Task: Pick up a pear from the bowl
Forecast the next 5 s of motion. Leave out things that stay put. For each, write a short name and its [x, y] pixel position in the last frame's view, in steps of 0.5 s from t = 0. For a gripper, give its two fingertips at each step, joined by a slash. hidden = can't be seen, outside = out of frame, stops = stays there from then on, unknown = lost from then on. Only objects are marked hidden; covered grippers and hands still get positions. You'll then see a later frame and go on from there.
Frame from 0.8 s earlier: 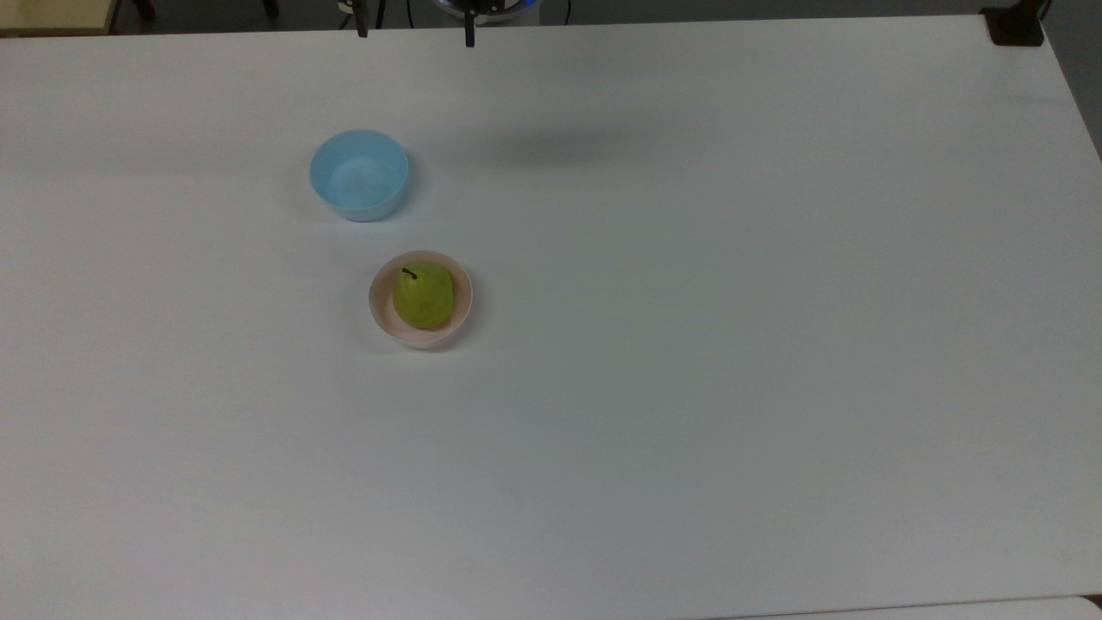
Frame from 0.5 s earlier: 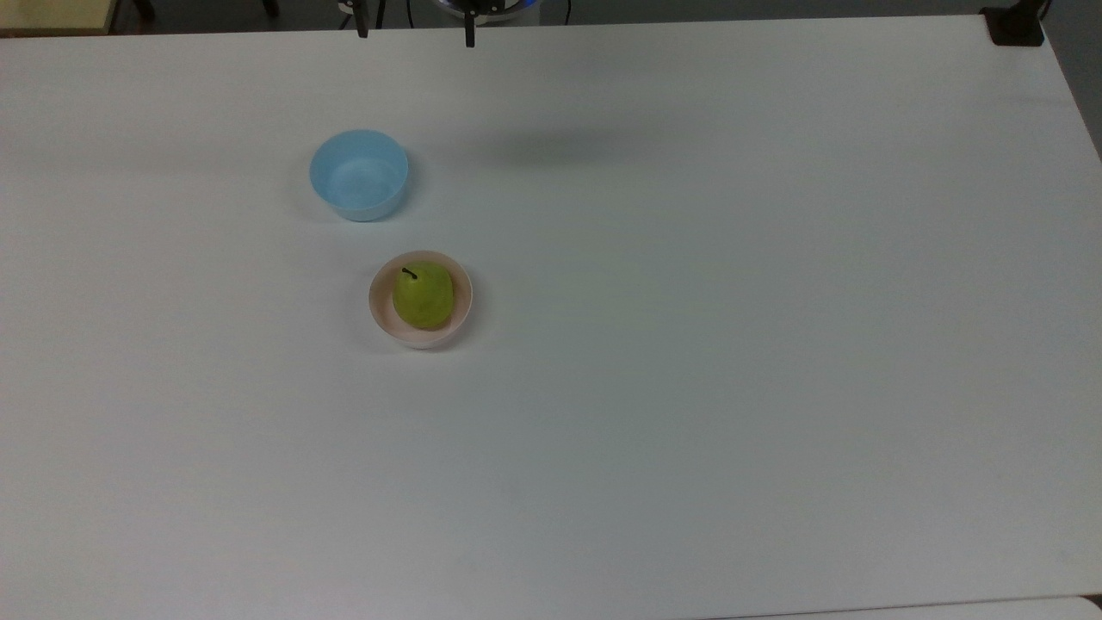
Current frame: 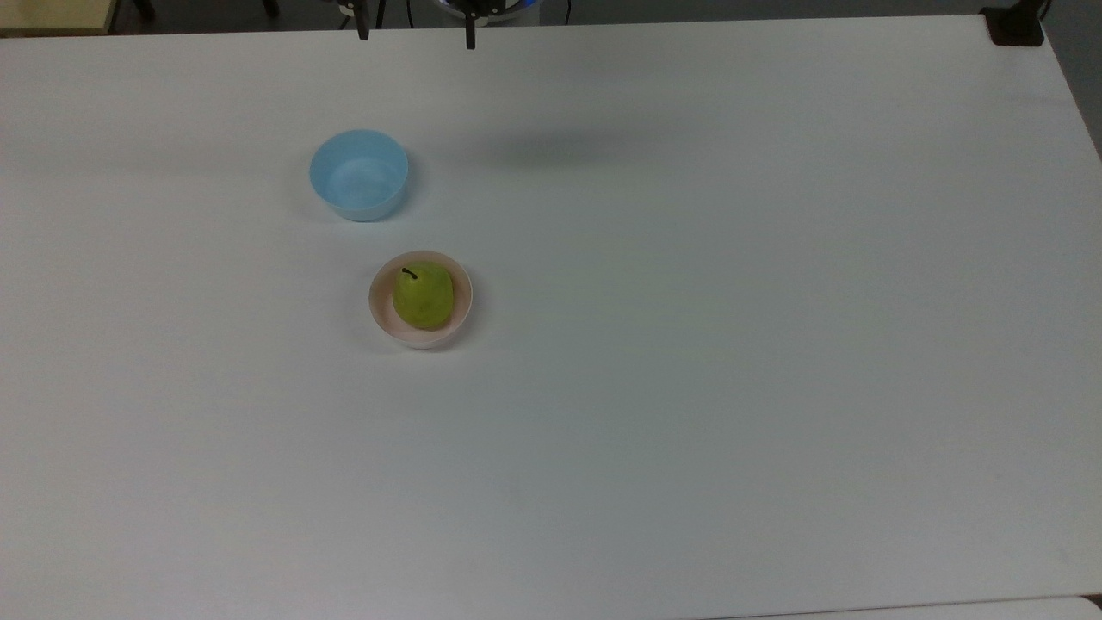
green pear: [424, 294] [424, 294] [424, 294] [424, 294] [424, 294] [424, 294] [423, 295] [419, 293] [409, 274] [321, 255] [244, 284]
gripper: [369, 35]/[465, 43] [369, 66]/[465, 66] [354, 165]/[446, 160] [367, 235]/[451, 230] [372, 269]/[445, 266] [378, 285]/[448, 281] [386, 292]/[448, 288] [394, 293]/[443, 290] [381, 269]/[435, 267] [307, 246]/[363, 246] [210, 274]/[265, 276]

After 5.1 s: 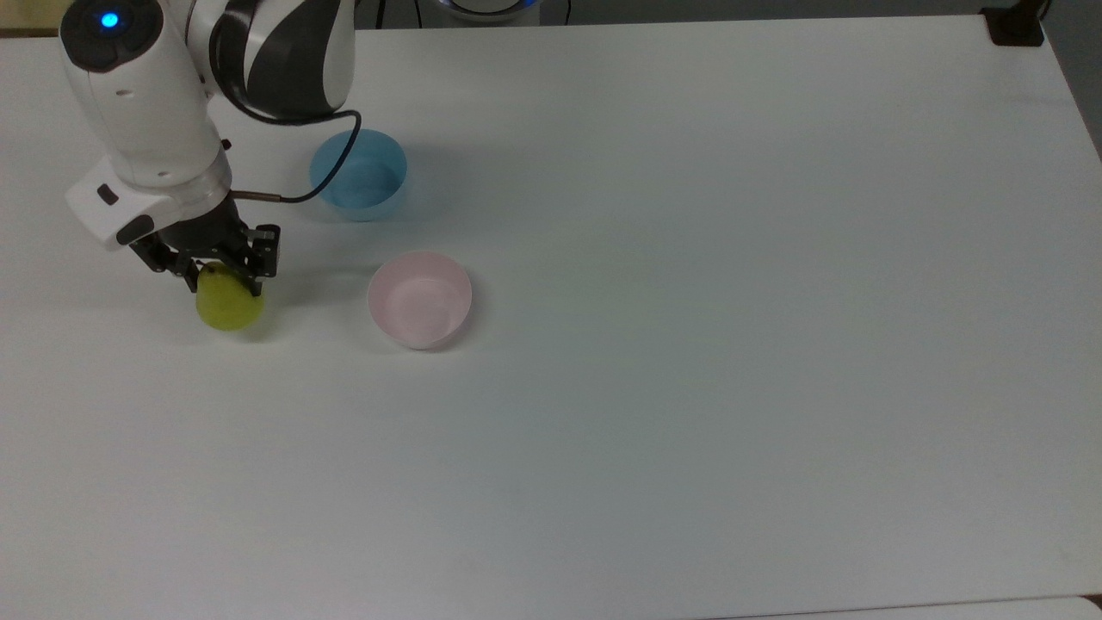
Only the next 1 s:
green pear: [229, 296] [232, 315] [232, 320]

